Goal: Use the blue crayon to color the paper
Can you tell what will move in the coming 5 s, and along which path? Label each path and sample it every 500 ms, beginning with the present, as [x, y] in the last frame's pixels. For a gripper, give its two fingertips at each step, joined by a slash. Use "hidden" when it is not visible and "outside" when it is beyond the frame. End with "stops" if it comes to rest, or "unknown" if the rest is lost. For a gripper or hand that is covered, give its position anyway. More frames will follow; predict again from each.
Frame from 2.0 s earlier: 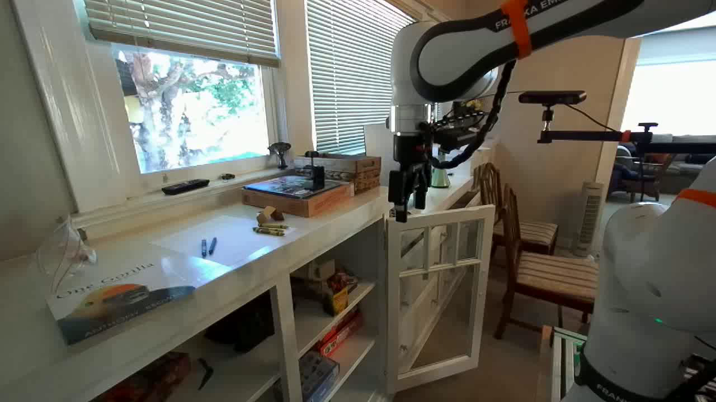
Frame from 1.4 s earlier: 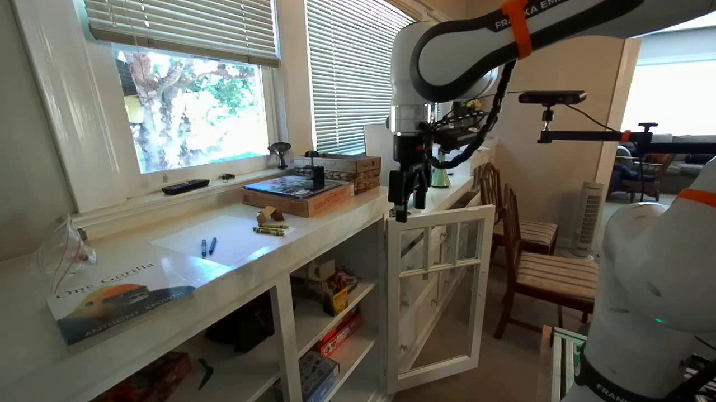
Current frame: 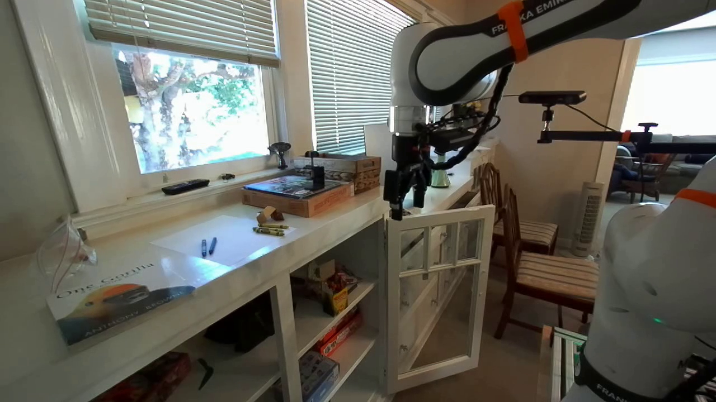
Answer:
gripper: [418, 207]/[399, 220] [378, 203]/[358, 214] [348, 208]/[327, 217] [348, 207]/[326, 215] [344, 206]/[315, 209] [323, 207]/[290, 209] [294, 213]/[260, 216] [270, 222]/[236, 228] [262, 221]/[227, 227] [261, 223]/[226, 230] [250, 225]/[213, 230]

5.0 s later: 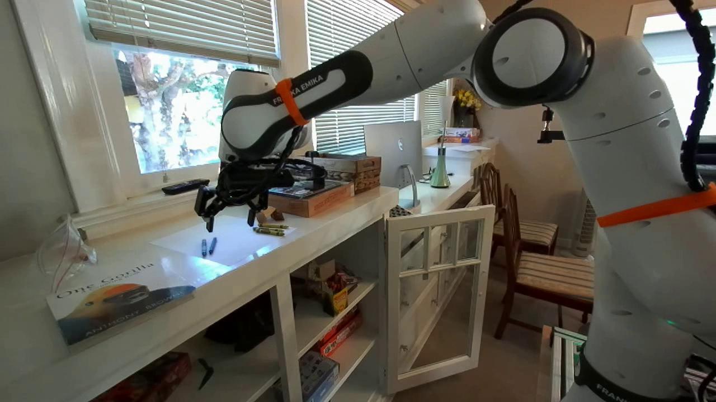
light blue crayon: [204, 248] [204, 248] [204, 248] [203, 247] [203, 247] [200, 246] [198, 246] [195, 247] [195, 247] [194, 247] [189, 248]
dark blue crayon: [213, 246] [213, 246] [213, 246] [213, 246] [213, 246] [207, 246] [201, 246] stops
white sheet of paper: [227, 239] [227, 239] [227, 239] [227, 239] [227, 239] [224, 239] [220, 240] [220, 240] [220, 240] [220, 240] [212, 241]
yellow-wrapped crayon: [268, 231] [268, 231] [268, 231] [268, 231] [268, 231] [264, 233] [260, 236] [261, 234] [261, 234] [260, 234] [254, 235]
yellow-wrapped crayon: [273, 227] [273, 227] [273, 227] [272, 227] [272, 227] [268, 228] [264, 229] [264, 229] [264, 229] [264, 229] [257, 230]
gripper: [250, 225]/[213, 230] [246, 227]/[207, 232] [247, 226]/[208, 230] [234, 235]/[194, 239] [227, 238]/[187, 242] [218, 239]/[187, 242] [205, 240]/[198, 240] [204, 239]/[202, 239] [216, 235]/[191, 238] [220, 236]/[182, 240] [209, 240]/[186, 243]

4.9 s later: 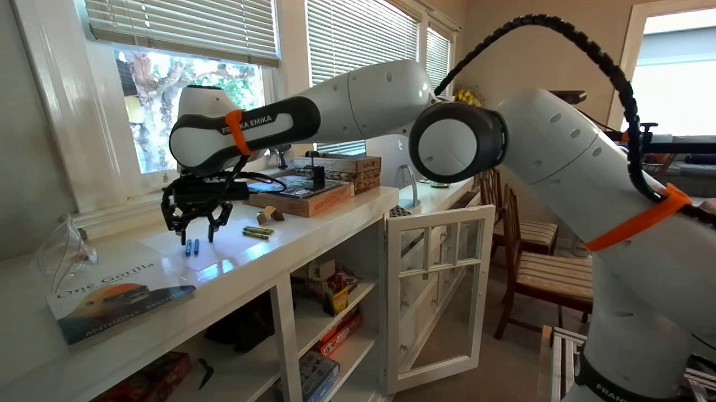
white sheet of paper: [214, 241] [205, 242] [205, 242] [205, 242] [205, 242] [201, 242] [196, 243] [196, 243] [196, 243] [192, 244] [188, 245]
yellow-wrapped crayon: [255, 234] [246, 237] [246, 237] [246, 237] [246, 237] [242, 237] [238, 238] [237, 238] [237, 238] [234, 239] [230, 240]
yellow-wrapped crayon: [258, 230] [249, 231] [249, 231] [249, 231] [249, 231] [246, 231] [243, 232] [243, 232] [243, 232] [239, 233] [235, 233]
gripper: [211, 239]/[185, 243] [200, 240]/[192, 241] [195, 239]/[195, 239] [204, 238]/[188, 241] [213, 236]/[175, 242] [207, 239]/[173, 244] [192, 239]/[183, 241] [192, 239]/[184, 241] [201, 239]/[176, 243] [198, 240]/[176, 243] [192, 242]/[183, 243]

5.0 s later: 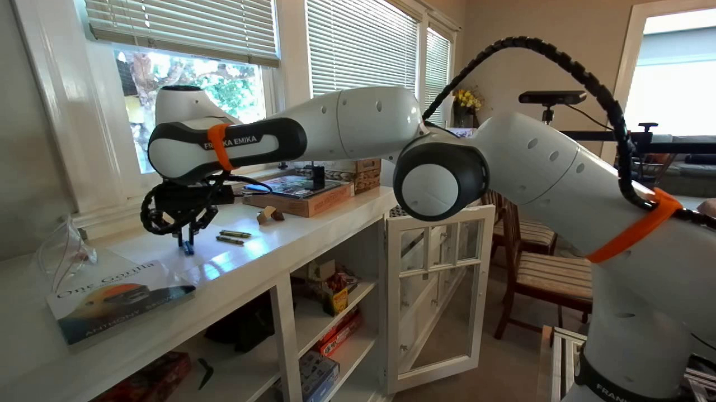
gripper: [192, 242]/[183, 243] [192, 242]/[183, 243] [190, 232]/[181, 234] [186, 224]/[178, 225] [198, 225]/[174, 229] [197, 232]/[178, 236] [197, 235]/[179, 239] [192, 238]/[184, 239] [191, 237]/[183, 238] [186, 231]/[178, 232] [195, 232]/[168, 236]

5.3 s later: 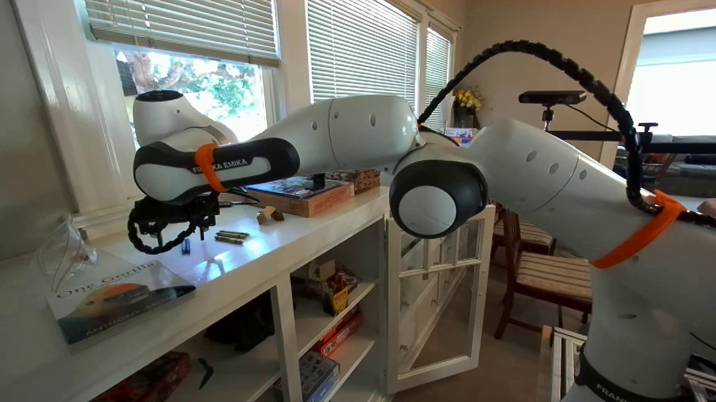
light blue crayon: [183, 246] [183, 245] [182, 245] [179, 239] [172, 228] hidden hidden hidden hidden hidden hidden
dark blue crayon: [188, 246] [187, 245] [187, 245] [183, 239] [176, 228] hidden hidden hidden hidden hidden hidden
gripper: [202, 238]/[165, 243] [196, 241]/[178, 244] [192, 242]/[184, 243] [189, 237]/[181, 238] [179, 220]/[171, 221] [176, 211]/[167, 212] [182, 216]/[174, 217] [182, 220]/[174, 222] [175, 223]/[166, 224] [182, 222]/[174, 223] [186, 221]/[179, 222]

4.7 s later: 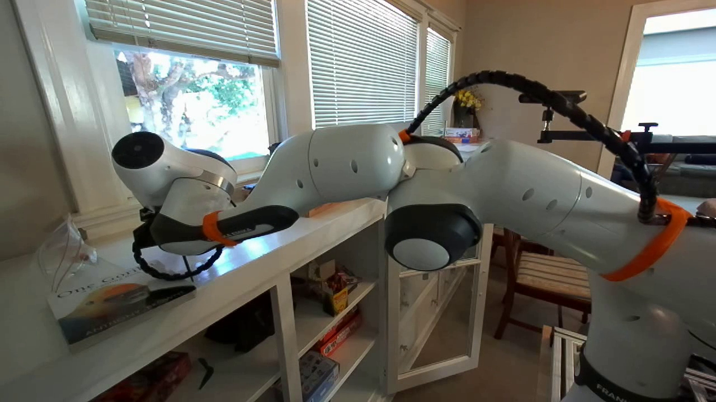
gripper: [186, 220]/[178, 222] [184, 222]/[176, 223] [178, 224]/[170, 226] [182, 224]/[174, 226] [194, 220]/[187, 222] [194, 220]/[187, 221] [180, 219]/[172, 221] [170, 221]/[162, 223] [177, 223]/[170, 225] [190, 219]/[183, 221] [194, 217]/[187, 220]

